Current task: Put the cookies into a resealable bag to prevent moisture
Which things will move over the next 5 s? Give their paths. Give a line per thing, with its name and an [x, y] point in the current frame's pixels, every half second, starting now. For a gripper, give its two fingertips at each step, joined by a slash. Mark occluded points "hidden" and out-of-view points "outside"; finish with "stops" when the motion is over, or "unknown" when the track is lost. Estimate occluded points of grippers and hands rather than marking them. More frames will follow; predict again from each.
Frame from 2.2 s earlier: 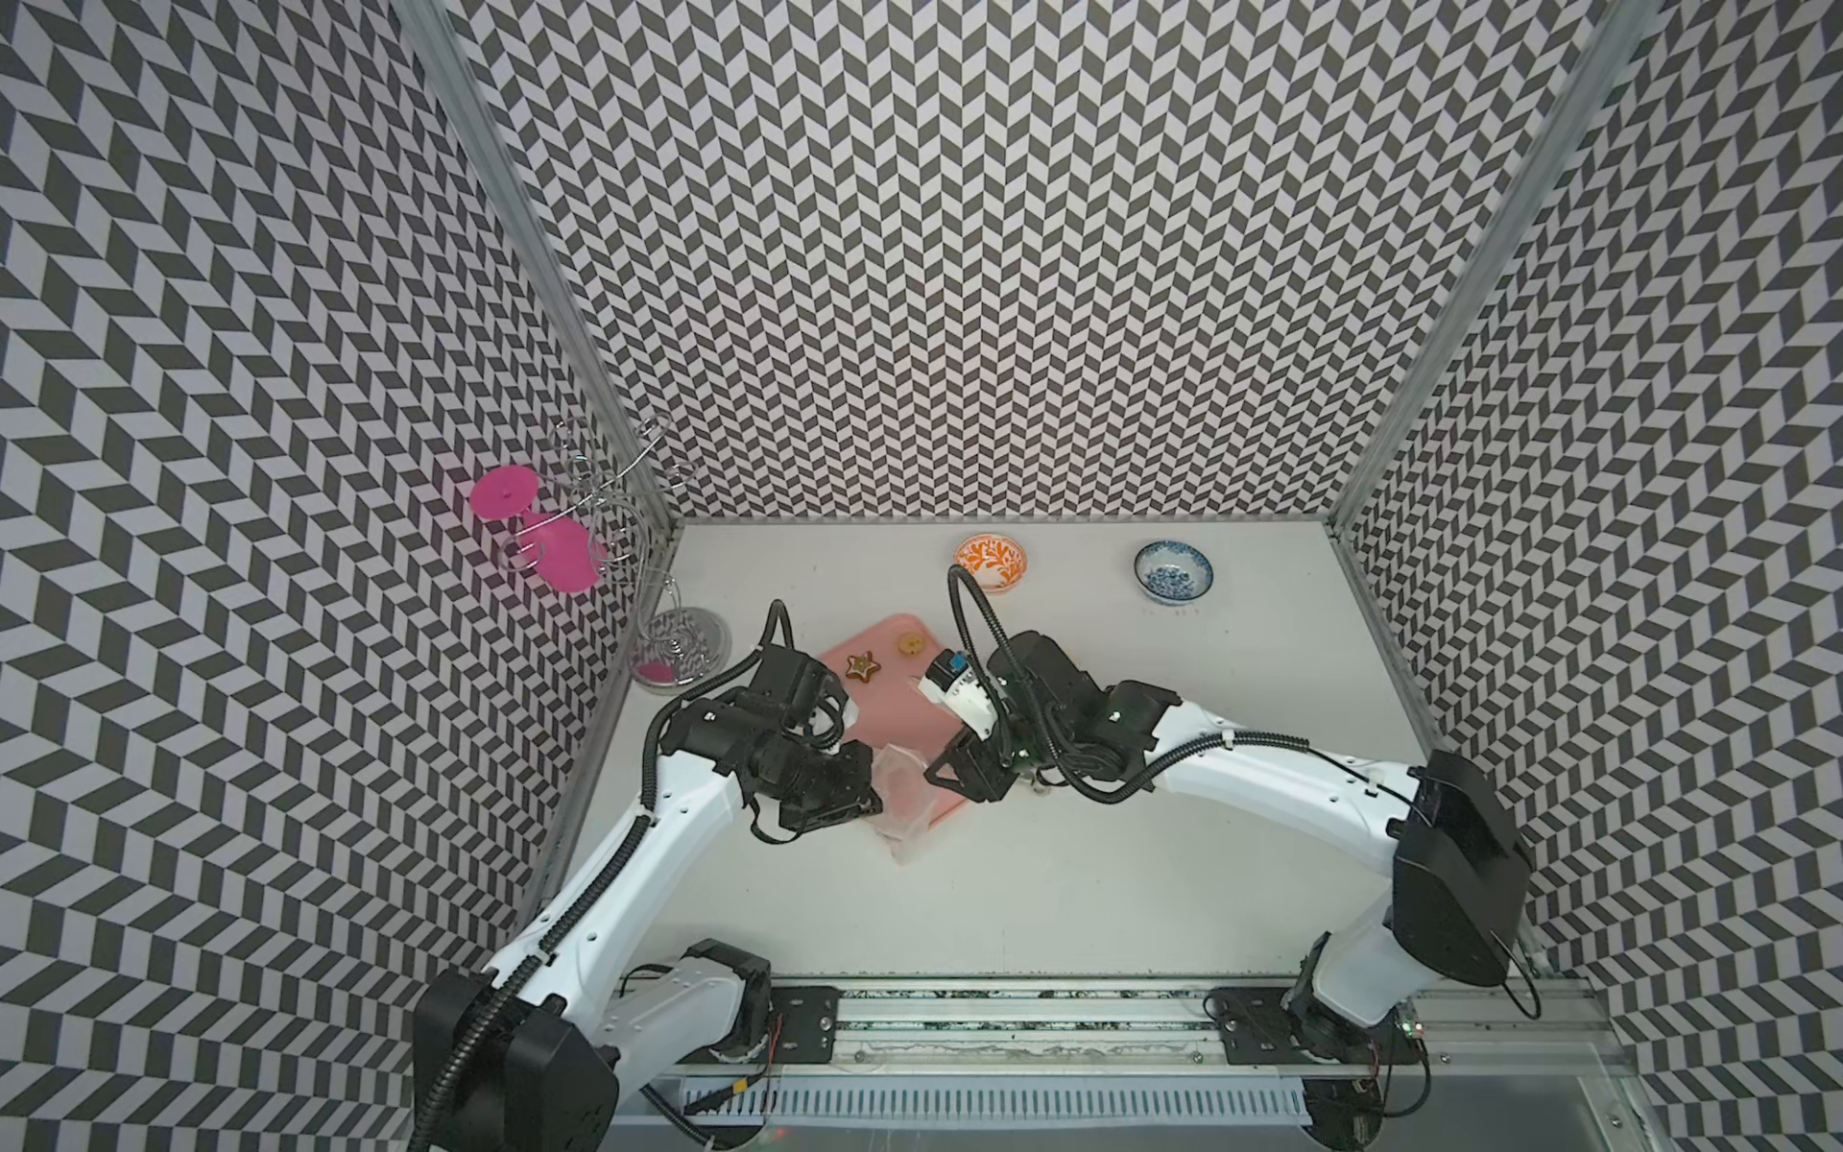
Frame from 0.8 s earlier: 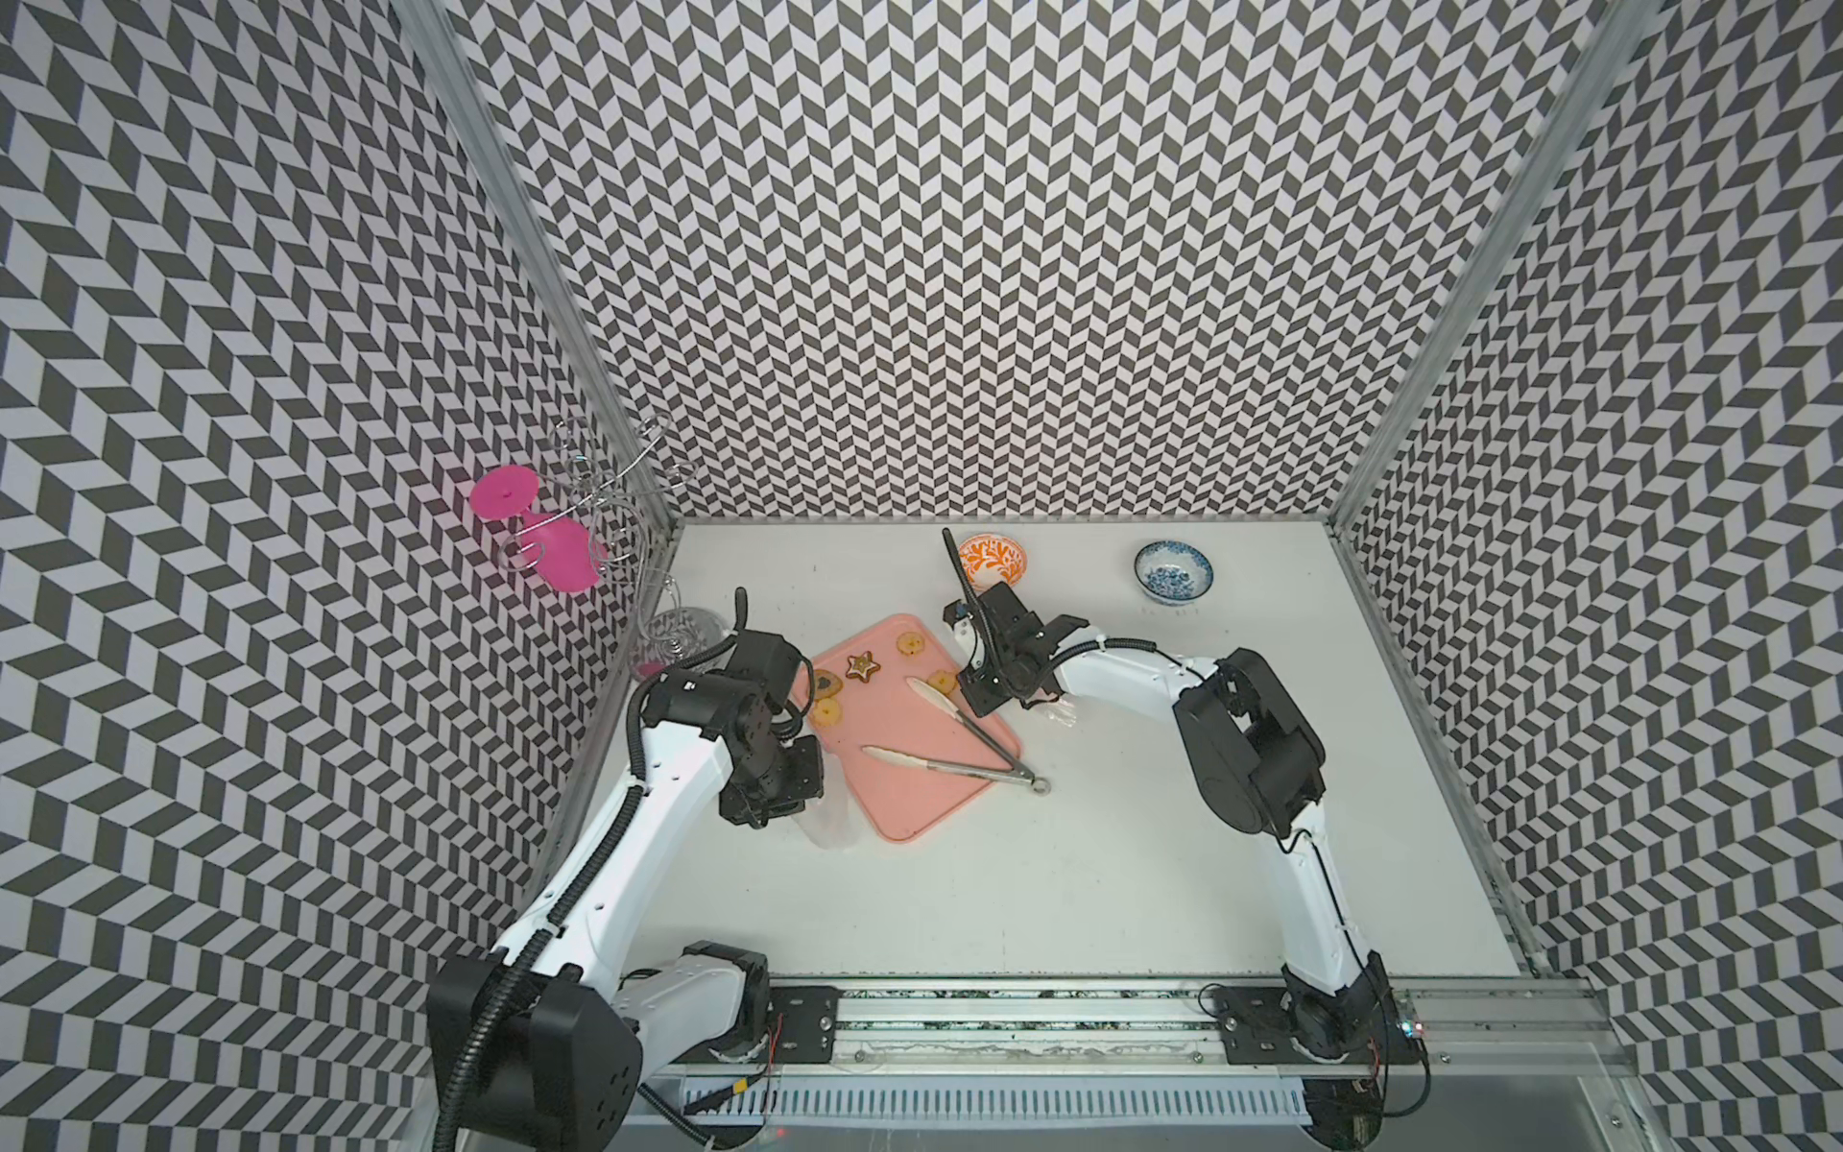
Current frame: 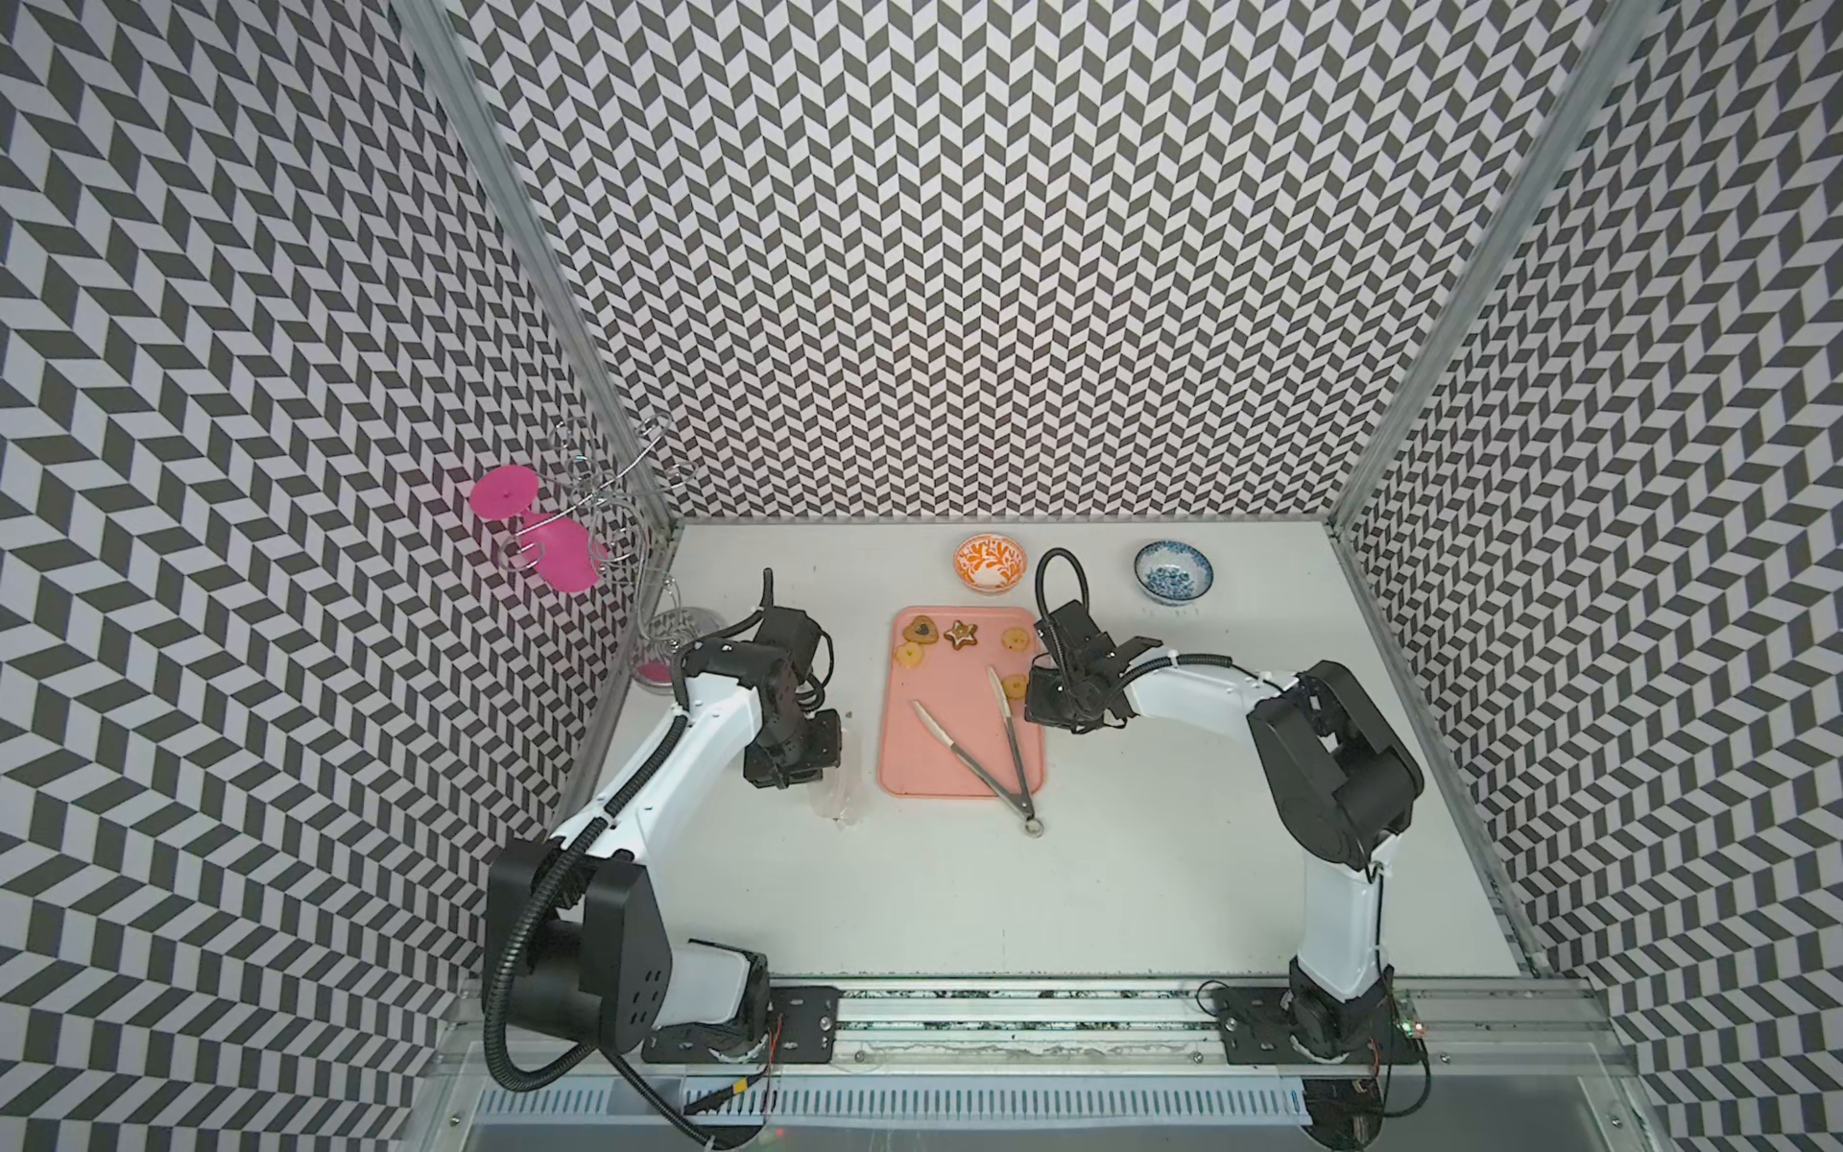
metal tongs with white tips: [991, 752] [984, 754] [978, 757] [975, 752] [974, 746] [973, 740] [1018, 733] [1034, 731] [1029, 725] [1017, 720] [1000, 714]
round yellow cookie: [1014, 688] [1003, 690] [993, 691] [989, 691] [987, 691] [985, 691] [985, 691] [985, 691] [985, 689] [971, 683] [948, 674]
brown star cookie: [962, 634] [947, 639] [933, 644] stops
brown heart cookie: [921, 631] [907, 636] [893, 641] stops
left gripper: [824, 775]/[824, 766] [830, 769]/[830, 761] [837, 764]/[837, 756] [845, 758]/[845, 750] [853, 752]/[853, 743] [861, 746]/[861, 737] stops
right gripper: [1031, 720]/[1037, 711] [1011, 757]/[1028, 744] [992, 793]/[1018, 777] [989, 795]/[1015, 778] [990, 788]/[1013, 772] [991, 780]/[1011, 766] [1027, 763]/[1049, 749] [1038, 755]/[1061, 741] [1030, 748]/[1053, 732] [1019, 743]/[1041, 725] [1005, 737]/[1025, 720]

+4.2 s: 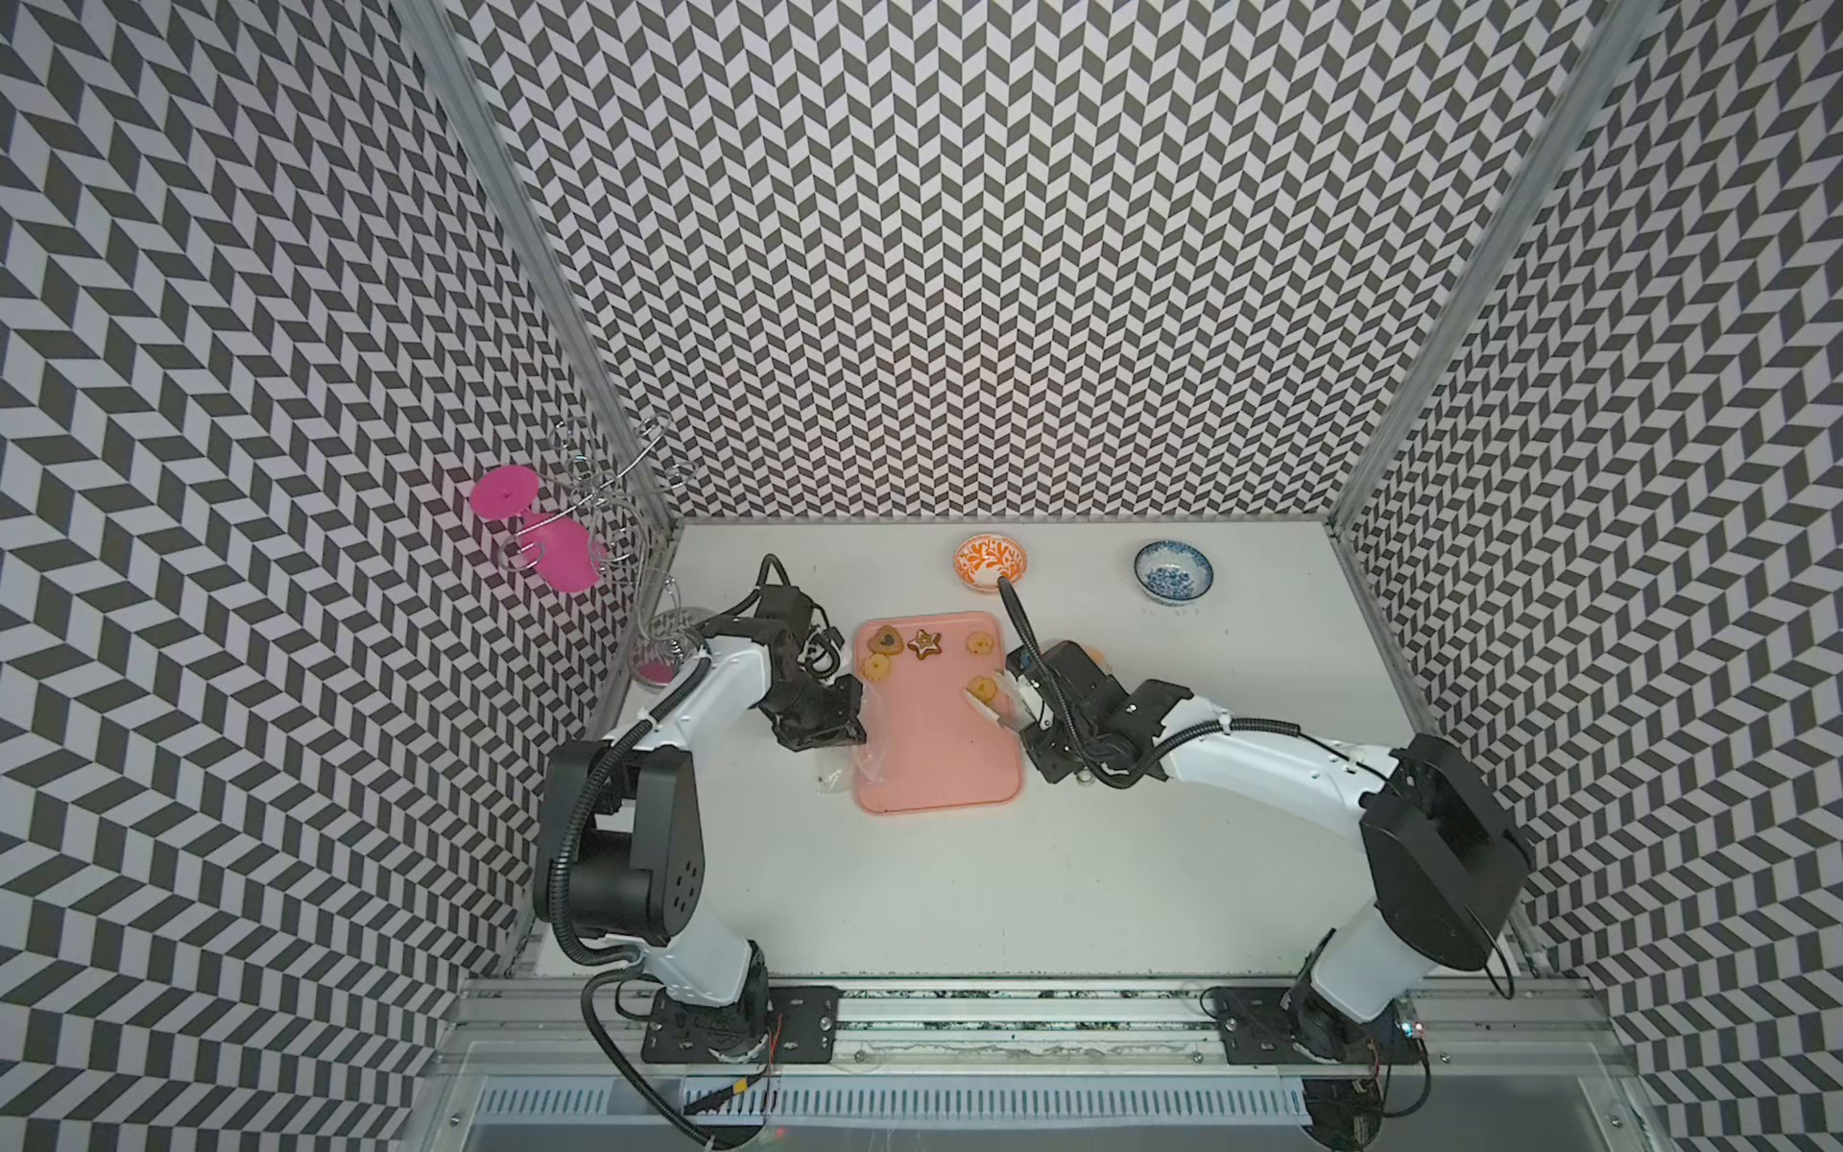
metal tongs with white tips: [1028, 723] [1010, 717] [993, 712] [977, 715] [964, 732] [954, 746] [957, 746] [958, 739] [959, 730] [965, 734] [971, 739]
round yellow cookie: [985, 688] [962, 679] [938, 671] [924, 665] hidden hidden hidden hidden [880, 713] stops
right gripper: [1028, 746]/[1051, 729] [1014, 740]/[1034, 723] [999, 735]/[1018, 718] [986, 738]/[1003, 721] [976, 754]/[990, 736] [968, 766]/[980, 748] [971, 764]/[983, 747] [972, 756]/[984, 739] stops

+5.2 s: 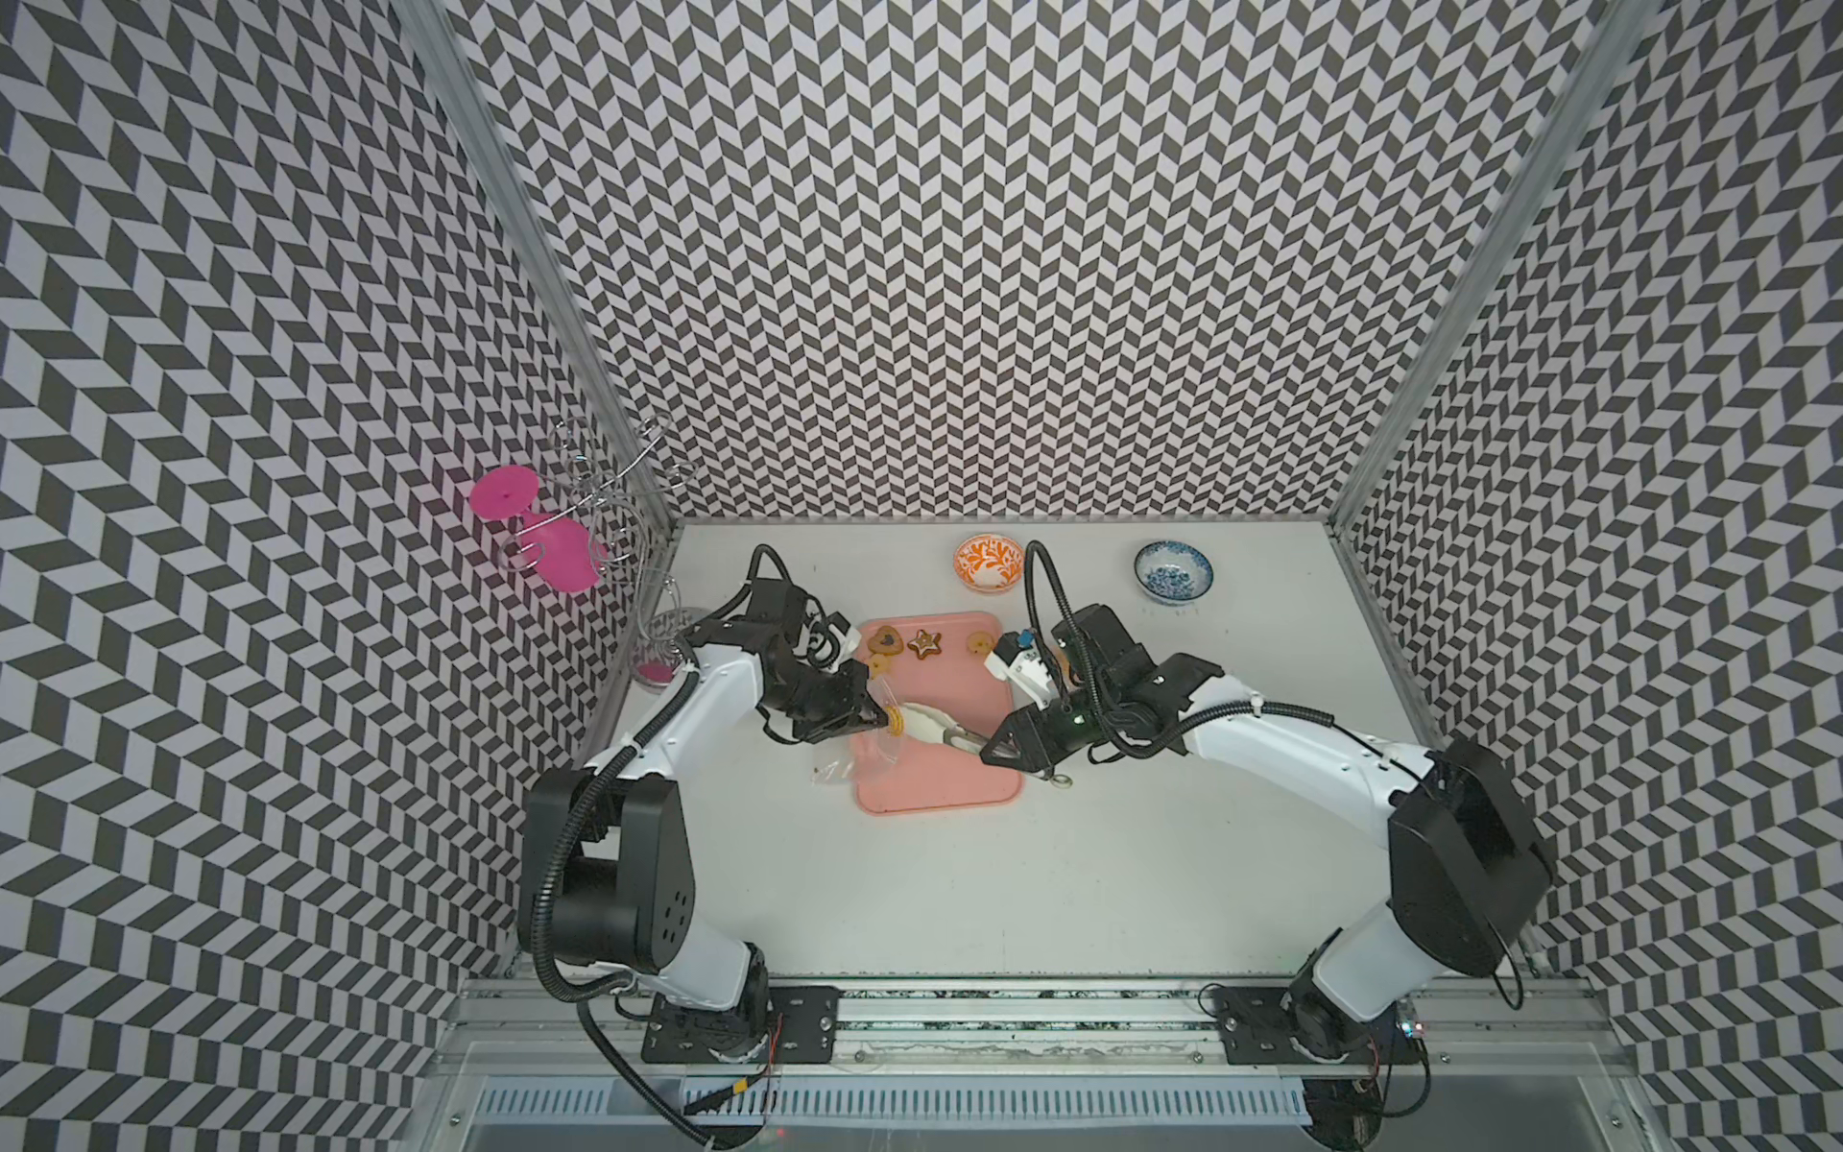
clear resealable bag: [852, 746] [862, 738] [871, 729] [872, 724] [842, 726] [843, 711] [866, 700] [876, 704] [878, 711] stops
metal tongs with white tips: [973, 740] [984, 713] [994, 687] [1002, 666] [999, 669] [988, 662] [988, 665] [985, 675] [973, 688] [965, 697] [965, 705]
round yellow cookie: [893, 723] [889, 729] [884, 735] [876, 740] [852, 735] [849, 722] [858, 717] [864, 722] stops
left gripper: [884, 723]/[884, 714] [878, 720]/[878, 711] [872, 717]/[872, 708] [858, 715]/[858, 707] [817, 718]/[818, 709] [819, 705]/[822, 696] [858, 698]/[860, 690] [884, 701]/[884, 692] stops
right gripper: [982, 755]/[996, 737] [992, 731]/[1009, 712] [1002, 707]/[1021, 686] [1009, 688]/[1030, 666] [998, 685]/[1021, 666] [984, 677]/[1007, 660] [983, 678]/[1005, 662] [988, 689]/[1005, 674] [988, 708]/[999, 694] [979, 717]/[991, 700] [980, 722]/[991, 706]

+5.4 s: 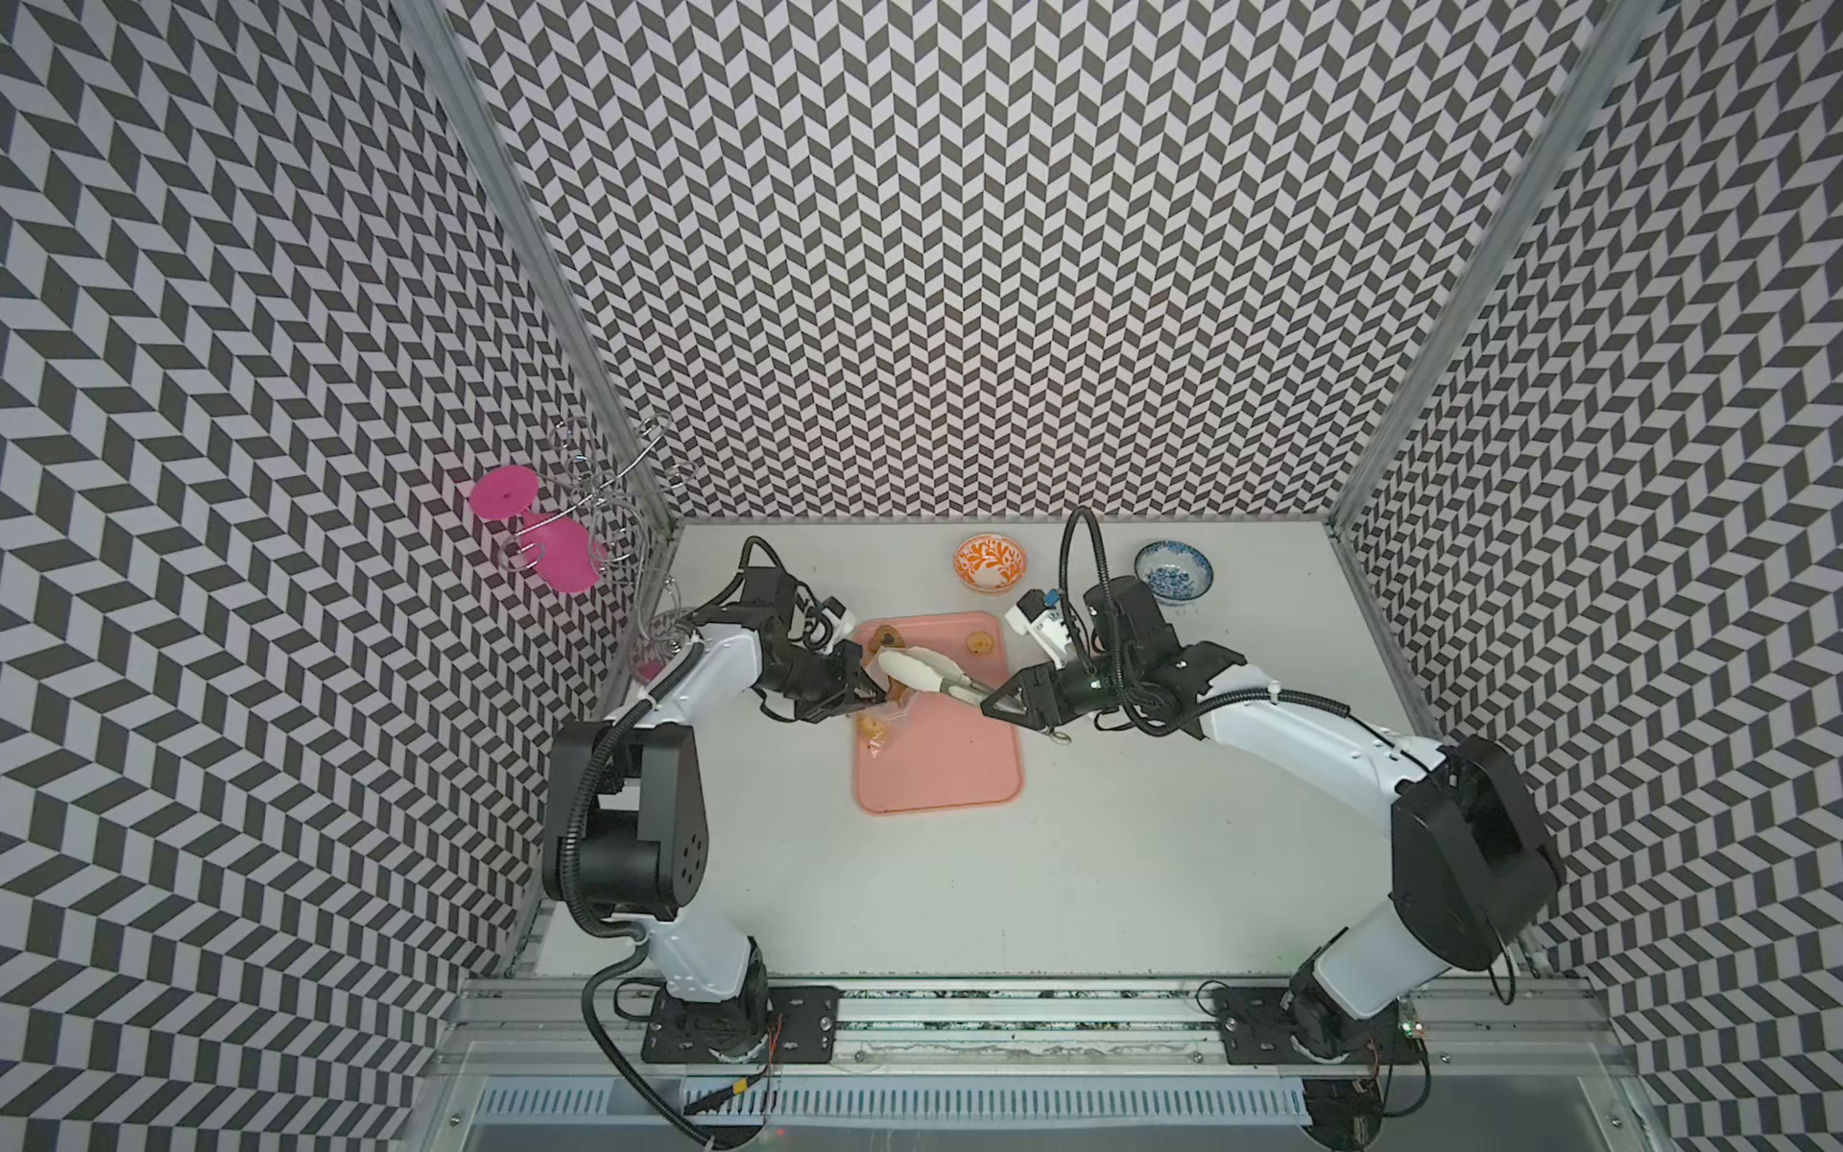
metal tongs with white tips: [968, 691] [994, 642] [969, 661] [949, 668] [942, 689] [942, 694] [951, 699] [979, 684] [994, 689] [989, 704] [974, 711]
brown star cookie: [893, 688] [872, 700] [846, 709] [841, 709] [843, 711] [844, 711] [844, 711] [855, 709] [870, 722] stops
round yellow cookie: [878, 665] [878, 665] [878, 665] [878, 665] [878, 677] [878, 680] [888, 677] [918, 654] hidden hidden hidden
left gripper: [881, 697]/[881, 688] [858, 703]/[858, 694] [827, 708]/[827, 699] [825, 706]/[825, 698] [826, 706]/[826, 697] [826, 706]/[826, 697] [826, 706]/[826, 697] [840, 706]/[840, 697] [885, 699]/[885, 690] [902, 696]/[902, 688] [885, 692]/[885, 683]
right gripper: [982, 708]/[994, 694] [999, 660]/[1017, 642] [975, 679]/[995, 659] [952, 685]/[972, 665] [945, 706]/[965, 688] [945, 711]/[965, 694] [954, 714]/[972, 699] [986, 703]/[1003, 686] [1010, 711]/[1025, 696] [1006, 726]/[1018, 712] [992, 731]/[1006, 714]

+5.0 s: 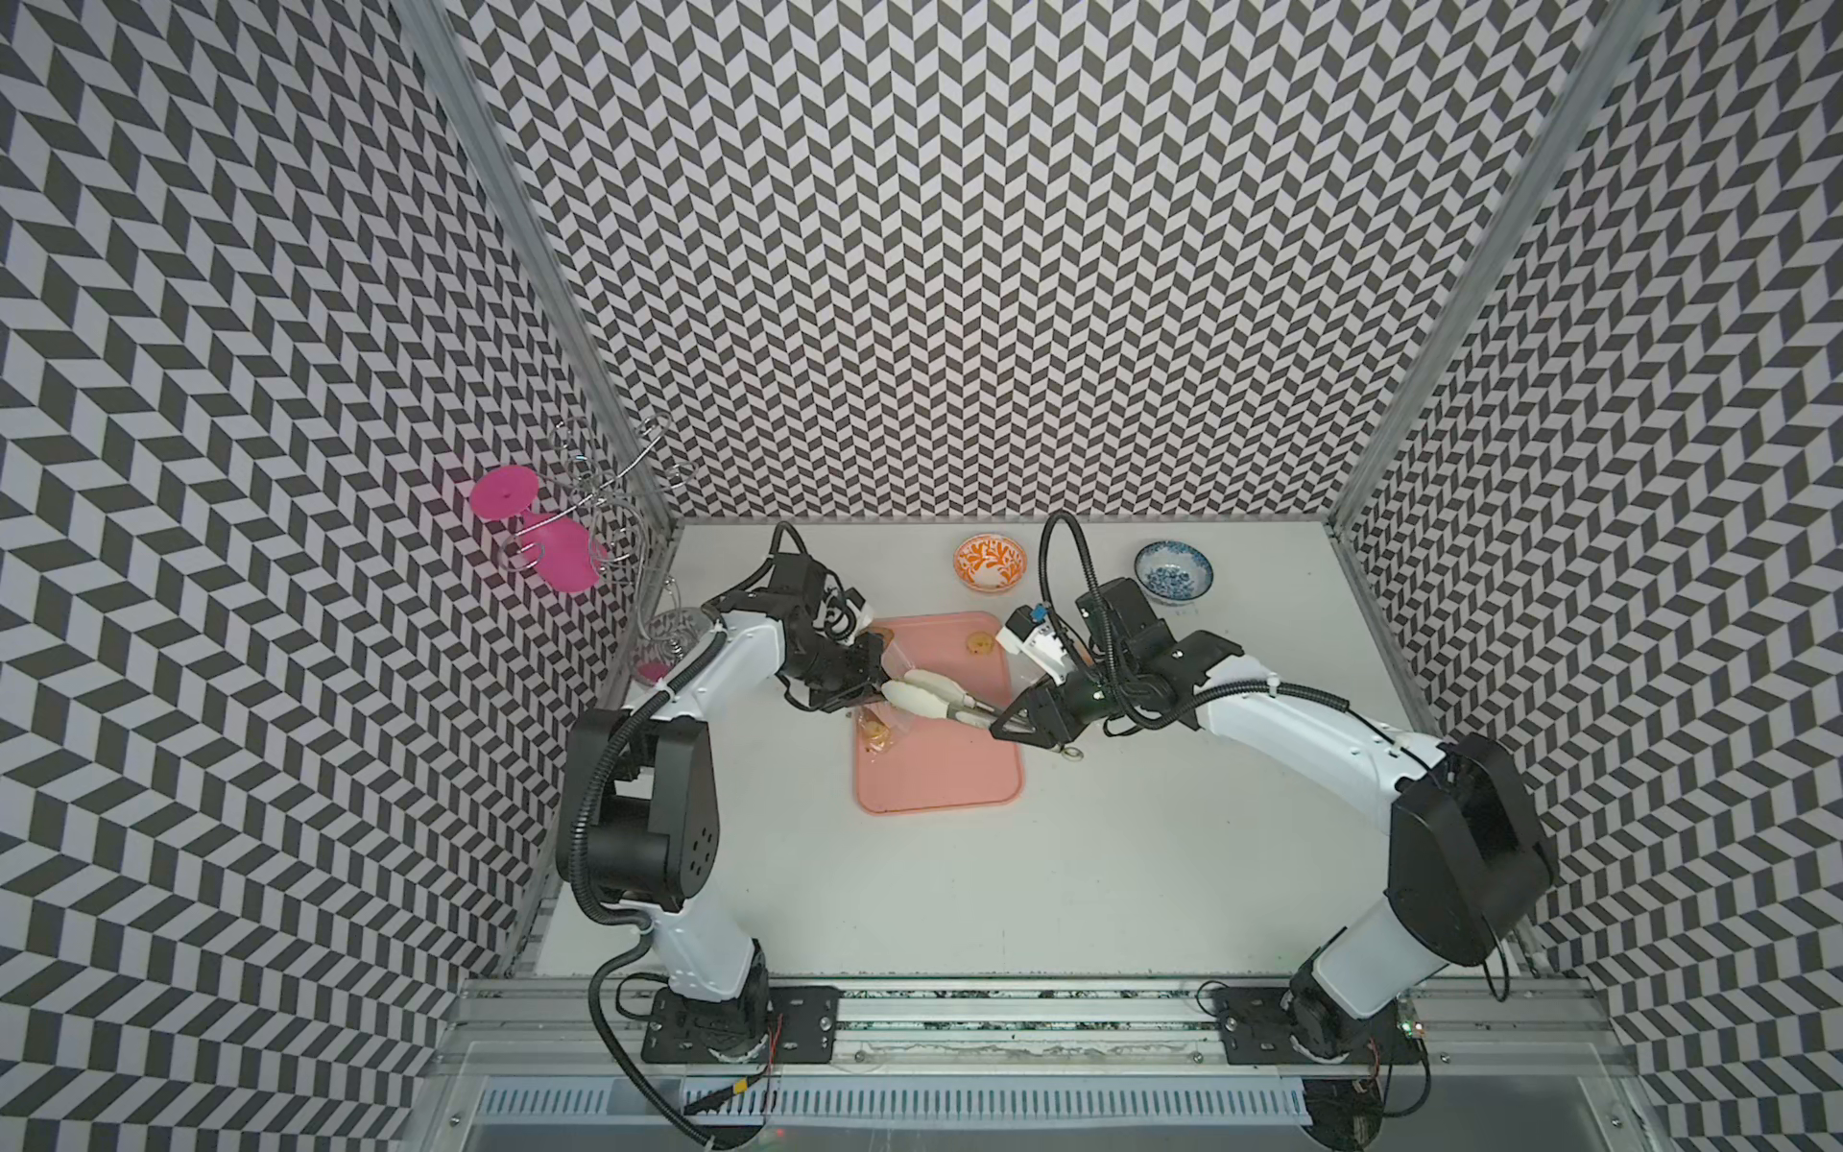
metal tongs with white tips: [973, 711] [988, 691] [1005, 651] [960, 681] [949, 688] [937, 670] [934, 666] [938, 668] [981, 681] [998, 692] [982, 706]
round yellow cookie: hidden [878, 708] [864, 703] [849, 704] [845, 708] [841, 706] [841, 706] [843, 708] [859, 708] [872, 723] [880, 733]
brown heart cookie: [875, 639] [875, 639] [875, 639] [875, 639] [875, 639] [875, 638] [874, 635] [878, 639] [923, 649] [939, 648] hidden
left gripper: [884, 691]/[884, 683] [878, 703]/[878, 694] [855, 703]/[855, 694] [837, 707]/[837, 698] [834, 711]/[834, 703] [832, 711]/[832, 703] [833, 711]/[833, 703] [835, 711]/[835, 703] [850, 711]/[850, 703] [881, 699]/[881, 690] [895, 698]/[895, 690]
right gripper: [991, 732]/[1005, 714] [999, 711]/[1014, 694] [1008, 668]/[1025, 648] [967, 701]/[987, 681] [952, 705]/[972, 685] [940, 687]/[960, 667] [937, 683]/[957, 663] [941, 685]/[959, 668] [992, 700]/[1009, 683] [1014, 717]/[1027, 700] [999, 729]/[1010, 712]

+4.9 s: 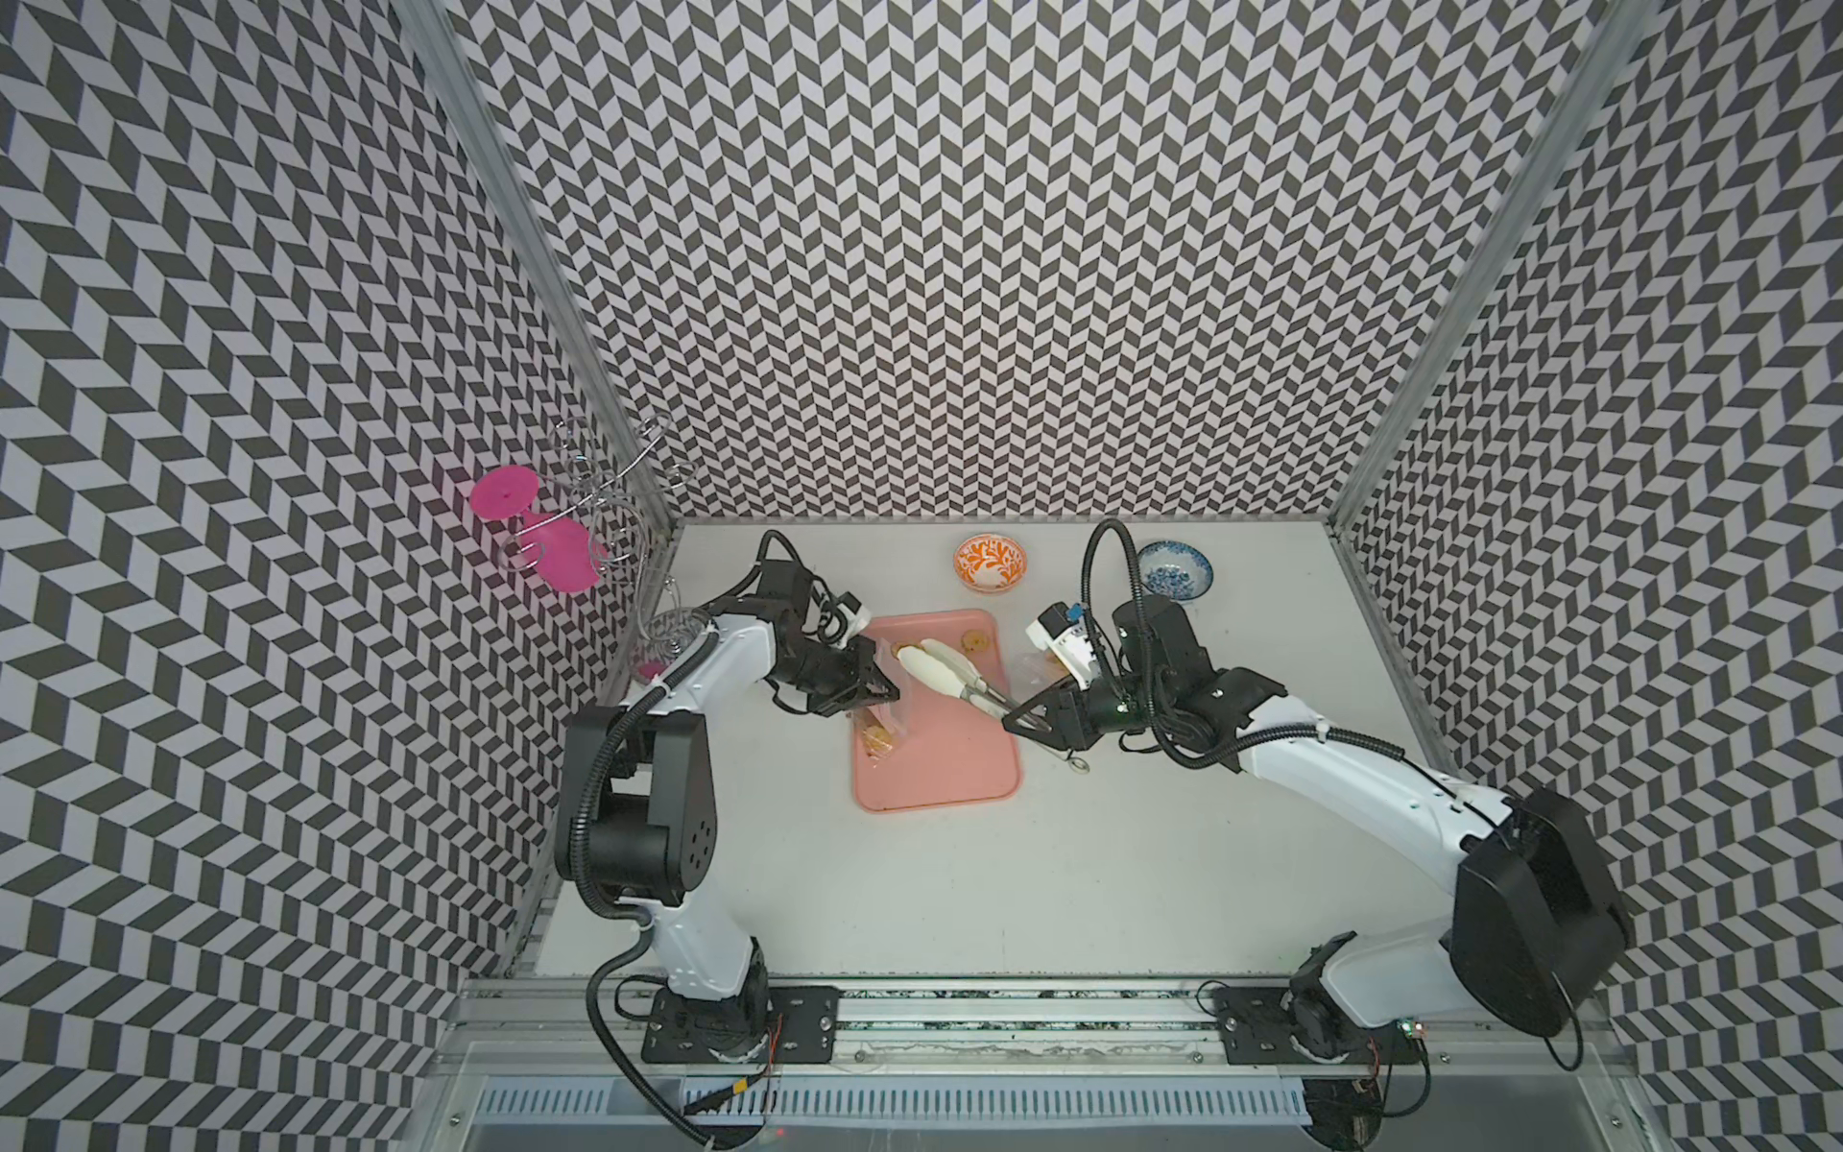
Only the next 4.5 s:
metal tongs with white tips: [988, 703] [965, 714] [956, 718] [954, 710] [985, 685] [1041, 662] [1031, 672] [1017, 675] [1010, 679] [1009, 662]
left gripper: [896, 697]/[896, 688] [893, 703]/[893, 694] [878, 709]/[878, 700] [864, 710]/[864, 701] [852, 702]/[852, 694] [844, 699]/[844, 690] [825, 694]/[828, 685] [848, 694]/[849, 685] [863, 694]/[863, 685] [870, 694]/[870, 685]
right gripper: [1005, 726]/[1017, 708] [982, 737]/[994, 723] [974, 739]/[985, 725] [971, 729]/[982, 715] [997, 702]/[1010, 687] [1043, 679]/[1063, 658] [1031, 686]/[1051, 666] [1017, 689]/[1037, 671] stops

